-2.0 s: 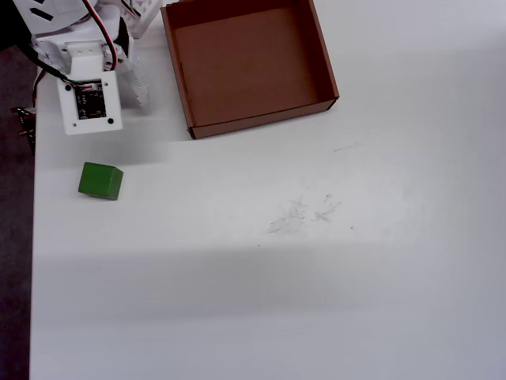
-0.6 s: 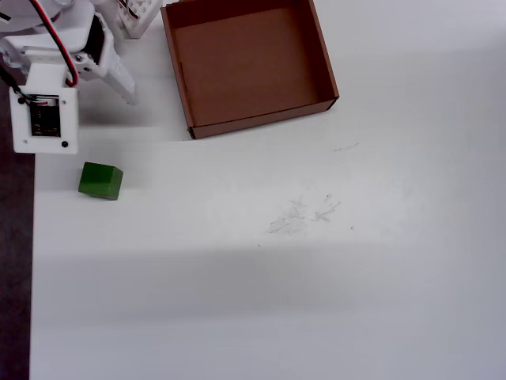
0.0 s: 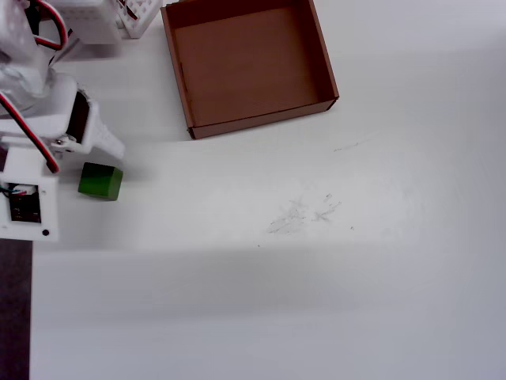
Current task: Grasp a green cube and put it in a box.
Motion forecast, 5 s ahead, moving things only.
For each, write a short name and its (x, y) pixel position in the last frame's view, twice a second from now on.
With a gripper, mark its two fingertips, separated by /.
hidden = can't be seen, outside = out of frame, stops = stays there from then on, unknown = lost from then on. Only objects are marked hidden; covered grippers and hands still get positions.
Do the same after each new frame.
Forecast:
green cube: (100, 181) (100, 181) (100, 181) (100, 181) (100, 181) (113, 170) (136, 150) (159, 131) hidden (240, 67) hidden
white robot gripper: (123, 158)/(62, 154) (130, 173)/(69, 167) (130, 181)/(74, 174) (126, 184)/(77, 177) (121, 187)/(80, 181) (134, 175)/(95, 172) (157, 153)/(117, 155) (181, 131)/(140, 138) (250, 44)/(215, 61) (257, 61)/(224, 77) (262, 53)/(219, 74)

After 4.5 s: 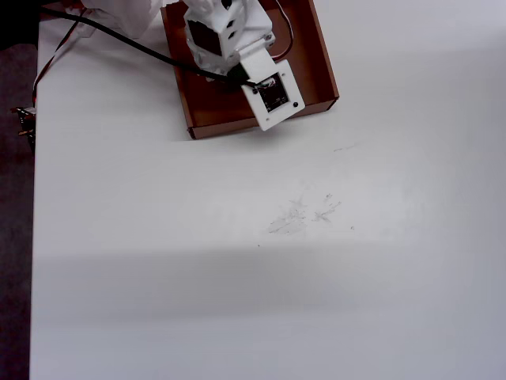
white robot gripper: (257, 61)/(224, 77) (262, 53)/(219, 74) (267, 46)/(213, 72) (237, 56)/(182, 80) (207, 66)/(150, 89) (176, 74)/(126, 89) (160, 97)/(117, 107) (152, 104)/(111, 111) (145, 110)/(105, 112) (134, 110)/(95, 112) (122, 112)/(95, 112)

